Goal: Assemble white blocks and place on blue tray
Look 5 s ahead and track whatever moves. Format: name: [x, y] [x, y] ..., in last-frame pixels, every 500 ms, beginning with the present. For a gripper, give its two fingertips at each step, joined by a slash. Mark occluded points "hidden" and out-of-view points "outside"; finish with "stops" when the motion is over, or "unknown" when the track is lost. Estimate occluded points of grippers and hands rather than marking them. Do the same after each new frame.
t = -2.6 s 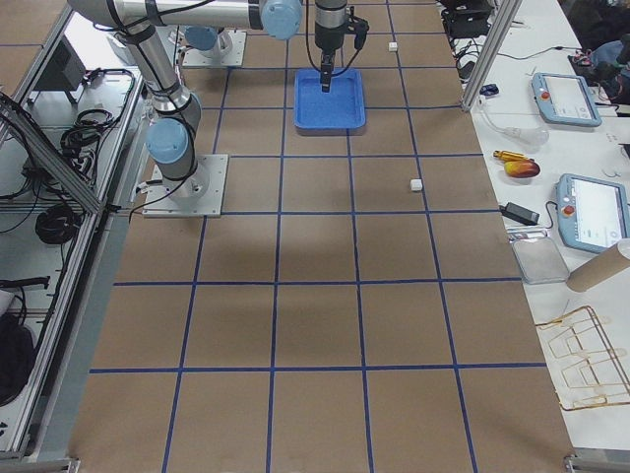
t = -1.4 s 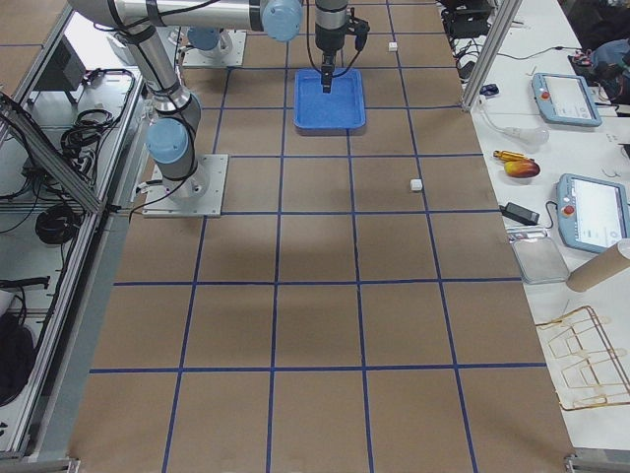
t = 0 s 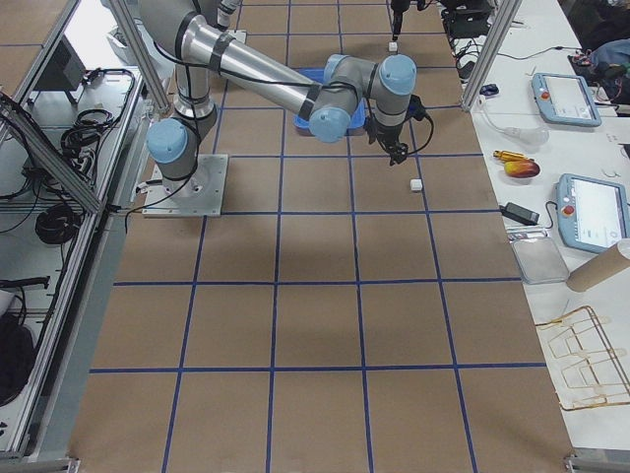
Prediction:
small white block: [393, 46] [393, 46] [393, 46] [393, 46] [392, 46] [390, 46] [378, 48] [359, 52] [349, 63] [340, 76] [332, 89]
robot's left gripper: [395, 26]/[394, 40] [393, 36]/[393, 48] [395, 41]/[395, 52] [394, 43]/[395, 52] [394, 45]/[394, 51] [392, 45]/[393, 50] [381, 46]/[382, 50] [361, 50]/[362, 55] [345, 59]/[347, 64] [338, 79]/[338, 84] [334, 86]/[334, 92]
robot's right gripper: [372, 142]/[391, 163] [387, 166]/[410, 183] [394, 182]/[418, 196] [400, 189]/[426, 200] [399, 190]/[425, 197] [403, 187]/[429, 190] [407, 185]/[433, 186] [404, 187]/[429, 187] [403, 186]/[427, 187] [404, 186]/[425, 187] [407, 189]/[416, 190]

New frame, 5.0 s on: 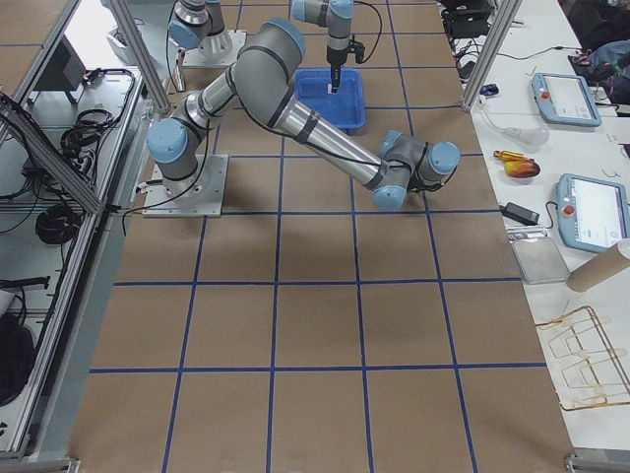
robot's left gripper: [334, 86]/[334, 92] [330, 91]/[330, 96] [326, 92]/[327, 99] [327, 90]/[328, 99] [332, 81]/[334, 90] [329, 77]/[329, 81] [324, 82]/[324, 82] [323, 85]/[323, 85] stops
robot's right gripper: [407, 189]/[416, 190] [404, 182]/[414, 183] [399, 168]/[408, 169] [384, 132]/[393, 133] [361, 119]/[370, 119] [342, 116]/[351, 116] [334, 103]/[343, 103] [332, 105]/[341, 105] [328, 106]/[336, 105] stops

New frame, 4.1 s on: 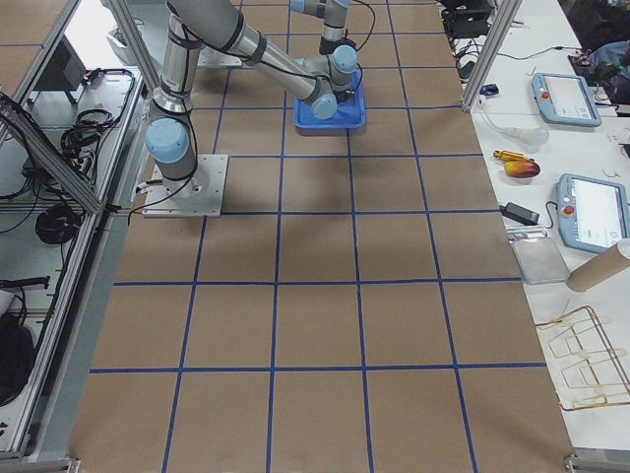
robot's right gripper: [326, 105]/[334, 105] [325, 105]/[333, 104] [323, 104]/[331, 103] [322, 104]/[330, 104] [319, 106]/[327, 105] [321, 105]/[329, 105] [322, 105]/[330, 104] [319, 103]/[334, 103] [320, 96]/[338, 102] [334, 94]/[349, 111] [349, 89]/[362, 110]

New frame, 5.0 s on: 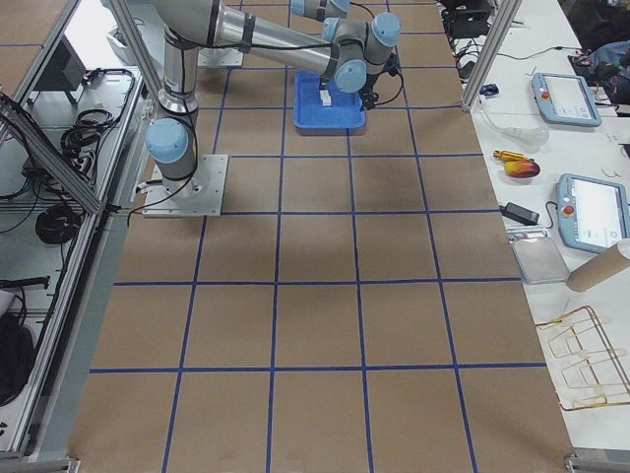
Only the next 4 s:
robot's left gripper: [321, 89]/[321, 90] [320, 91]/[320, 91] [322, 92]/[322, 92] [324, 93]/[324, 93] [326, 91]/[326, 91] [329, 73]/[329, 74] [333, 28]/[332, 31] outside/[335, 4] outside
robot's right gripper: [349, 89]/[362, 110] [359, 98]/[368, 121] [358, 85]/[358, 108] [357, 75]/[354, 97] [352, 70]/[348, 90] [350, 70]/[345, 88] [346, 63]/[340, 81] stops

